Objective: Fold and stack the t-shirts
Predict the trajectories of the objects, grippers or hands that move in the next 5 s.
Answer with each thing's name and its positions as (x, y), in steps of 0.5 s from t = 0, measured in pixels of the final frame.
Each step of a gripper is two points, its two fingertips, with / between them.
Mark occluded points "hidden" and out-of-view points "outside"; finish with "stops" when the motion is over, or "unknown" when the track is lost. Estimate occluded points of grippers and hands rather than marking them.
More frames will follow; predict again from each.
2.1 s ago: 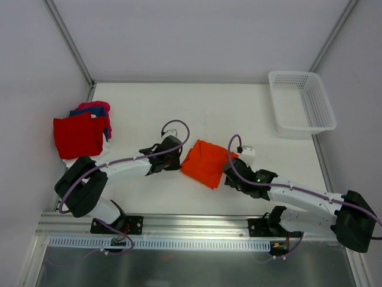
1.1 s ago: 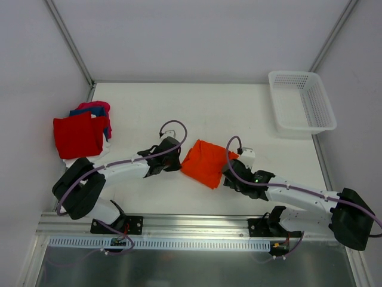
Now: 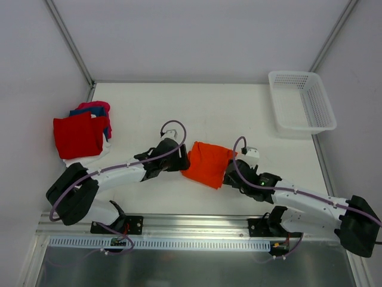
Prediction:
robot's left gripper: (177, 164)/(189, 163) (167, 166)/(186, 165) (169, 167)/(186, 165) (170, 167)/(185, 165) (170, 169)/(184, 167) (176, 171)/(187, 168) (176, 171)/(187, 168) (174, 171)/(186, 168) (178, 169)/(189, 166) (181, 168)/(191, 165) (185, 165)/(195, 162)
robot's right gripper: (225, 175)/(239, 178) (229, 172)/(247, 178) (225, 170)/(240, 176) (224, 169)/(239, 175) (222, 167)/(237, 174) (220, 166)/(234, 173) (216, 164)/(229, 171) (216, 165)/(229, 171) (214, 164)/(227, 171) (209, 165)/(222, 171) (206, 166)/(220, 172)

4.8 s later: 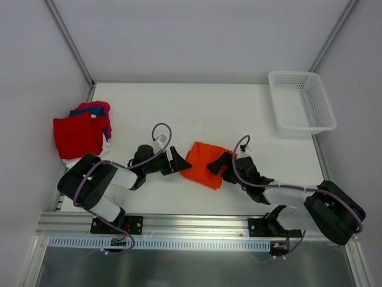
folded orange t-shirt: (208, 164) (207, 164) (207, 163) (210, 165) (213, 166) (215, 165) (212, 164) (198, 157) (177, 144) (148, 137) (121, 130)
robot's left gripper: (181, 168)/(192, 164) (188, 163)/(198, 160) (191, 160)/(200, 157) (199, 163)/(207, 161) (198, 169)/(206, 168) (207, 164)/(210, 163) (204, 164)/(205, 164) (189, 154)/(190, 154) (175, 144)/(176, 144) (143, 134)/(144, 133) (110, 124)/(111, 123)
robot's right gripper: (207, 166)/(220, 172) (206, 166)/(219, 172) (207, 168)/(221, 174) (209, 168)/(224, 174) (209, 168)/(223, 174) (213, 171)/(227, 177) (217, 172)/(232, 178) stops

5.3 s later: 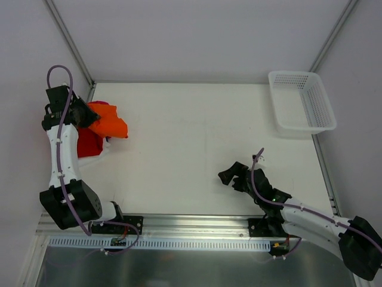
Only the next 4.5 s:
folded orange t-shirt: (107, 120) (110, 104) (101, 113) (94, 121) (87, 128) (84, 133) (84, 133) (84, 133) (83, 134) (83, 137)
robot's left gripper: (99, 117)/(100, 116) (102, 99)/(103, 98) (91, 109)/(92, 108) (68, 128)/(69, 126) (67, 139)/(74, 126) (54, 119)/(69, 98) (76, 108)/(77, 107) (86, 115)/(87, 115) (86, 136)/(86, 136) (80, 129)/(86, 126)

